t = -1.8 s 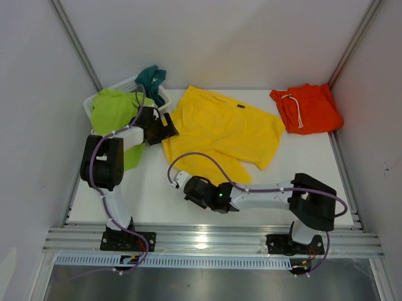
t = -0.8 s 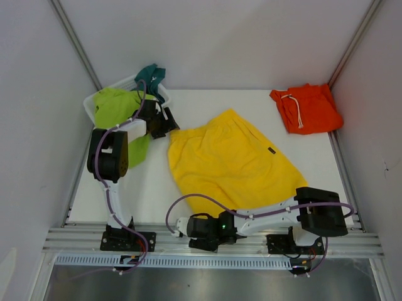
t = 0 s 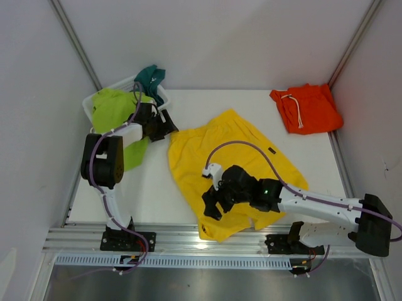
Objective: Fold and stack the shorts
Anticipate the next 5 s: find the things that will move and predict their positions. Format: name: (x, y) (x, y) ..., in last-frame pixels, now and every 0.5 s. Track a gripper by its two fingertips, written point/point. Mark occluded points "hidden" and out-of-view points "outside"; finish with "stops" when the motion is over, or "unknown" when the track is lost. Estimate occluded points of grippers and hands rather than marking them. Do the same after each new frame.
yellow shorts: (229, 174) (229, 174) (227, 165) (224, 155) (224, 154) (224, 154) (224, 154) (224, 154) (223, 154) (222, 155) (218, 157)
robot's left gripper: (165, 137)/(178, 131) (172, 137)/(174, 136) (176, 127)/(176, 127) (175, 107)/(175, 107) (175, 109)/(175, 109) (174, 109)/(174, 109) (174, 109)/(174, 109) (172, 112)/(172, 112) (171, 113)/(171, 113) (171, 113)/(171, 113) (170, 109)/(170, 109)
robot's right gripper: (205, 214)/(215, 199) (229, 175)/(243, 173) (245, 150)/(256, 153) (243, 125)/(253, 128) (224, 139)/(239, 139) (204, 195)/(220, 188) (200, 214)/(216, 207) (189, 207)/(206, 201) (190, 205)/(190, 205) (186, 189)/(186, 189) (177, 199)/(177, 199)

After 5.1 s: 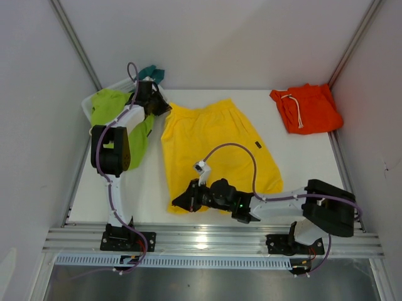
yellow shorts: (218, 157) (212, 159) (210, 160) stops
robot's left gripper: (170, 108)/(170, 108) (171, 109)/(171, 109) (170, 108)/(172, 106) (168, 103)/(173, 99) (173, 108)/(183, 103) (196, 93)/(206, 88) (207, 96)/(216, 90) (207, 94)/(216, 89) (205, 99)/(214, 93) (203, 97)/(212, 91) (200, 97)/(210, 91)
robot's right gripper: (172, 201)/(172, 201) (159, 209)/(169, 200) (193, 212)/(206, 203) (217, 177)/(233, 175) (242, 170)/(257, 175) (253, 186)/(268, 201) (258, 185)/(265, 203) (260, 177)/(262, 195) (273, 172)/(271, 190) (271, 176)/(271, 193) (261, 178)/(262, 195)

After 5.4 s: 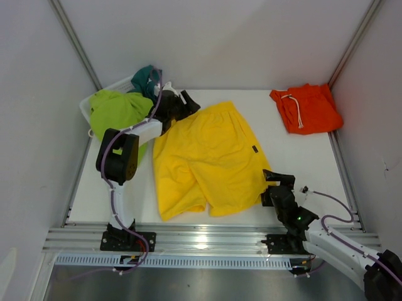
yellow shorts: (209, 160) (210, 160) (210, 160) (210, 160) (211, 159) (216, 155) (220, 151) stops
robot's left gripper: (189, 112)/(200, 107) (185, 126)/(196, 120) (185, 127)/(195, 122) (184, 127)/(195, 122) (185, 128)/(195, 122) (179, 129)/(190, 123) (175, 136)/(186, 129) (174, 119)/(188, 112) (157, 123)/(172, 117) (160, 127)/(175, 122) (162, 126)/(174, 122)
robot's right gripper: (264, 171)/(262, 187) (275, 166)/(271, 182) (284, 174)/(282, 190) (284, 180)/(284, 181) (281, 181)/(281, 181) (299, 163)/(299, 163) (300, 144)/(300, 144) (302, 121)/(310, 135) (226, 133)/(241, 133) (205, 158)/(216, 154) (214, 165)/(214, 165)

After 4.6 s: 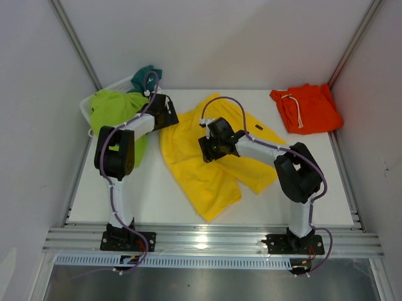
yellow shorts: (222, 152) (222, 152) (224, 153) (225, 154) (226, 155) (227, 156) (229, 158) (232, 160) (231, 156) (217, 142) (212, 135)
lime green shorts: (119, 124) (119, 122) (118, 122) (118, 120) (118, 118) (118, 119) (117, 119) (116, 118) stops
teal shorts: (146, 83) (144, 82) (141, 80) (120, 80) (102, 80) stops
white plastic basket: (123, 103) (121, 103) (118, 103) (110, 106) (104, 109) stops
robot's left gripper: (160, 127)/(175, 122) (162, 126)/(173, 122) (160, 124)/(170, 121) (164, 113)/(174, 108) (147, 105)/(157, 98) (146, 105)/(160, 99) (160, 133)/(175, 129) (166, 142)/(177, 138) (173, 139)/(173, 139) (151, 154)/(151, 154) (152, 154)/(152, 154)
robot's right gripper: (205, 160)/(214, 155) (214, 164)/(214, 164) (218, 164)/(218, 164) (221, 165)/(221, 165) (222, 167)/(222, 167) (223, 169)/(223, 169) (224, 170)/(224, 170) (228, 173)/(228, 173) (231, 168)/(231, 168) (220, 150)/(220, 150) (232, 144)/(244, 142)

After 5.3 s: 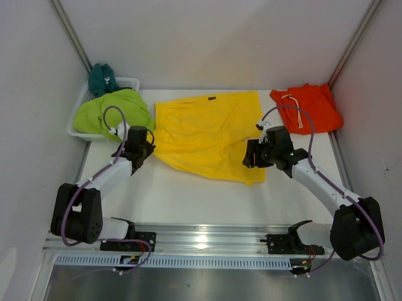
robot's left gripper: (149, 147)/(149, 147) (145, 145)/(145, 145) (145, 145)/(145, 145) (144, 146)/(144, 146) (144, 147)/(144, 147) (143, 143)/(143, 143) (146, 129)/(146, 129) (143, 129)/(143, 129) stops
robot's right gripper: (243, 162)/(254, 161) (238, 186)/(246, 185) (238, 195)/(246, 195) (235, 186)/(246, 187) (241, 181)/(245, 182) (249, 173)/(249, 173) (248, 179)/(248, 179) (239, 189)/(258, 187) (236, 188)/(250, 188) (237, 185)/(237, 185) (237, 154)/(237, 154)

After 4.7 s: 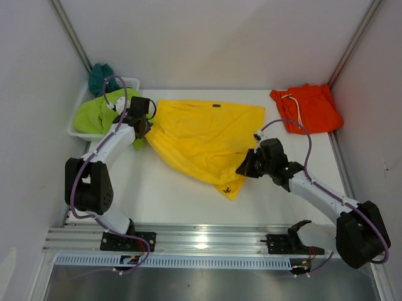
robot's right gripper: (237, 171)/(237, 171) (238, 156)/(238, 156) (245, 152)/(255, 157) (241, 169)/(252, 171) (239, 169)/(251, 171) (238, 162)/(238, 162) (239, 144)/(239, 144) (240, 139)/(252, 145) (238, 169)/(247, 171) (235, 176)/(243, 178) (235, 177)/(242, 179)

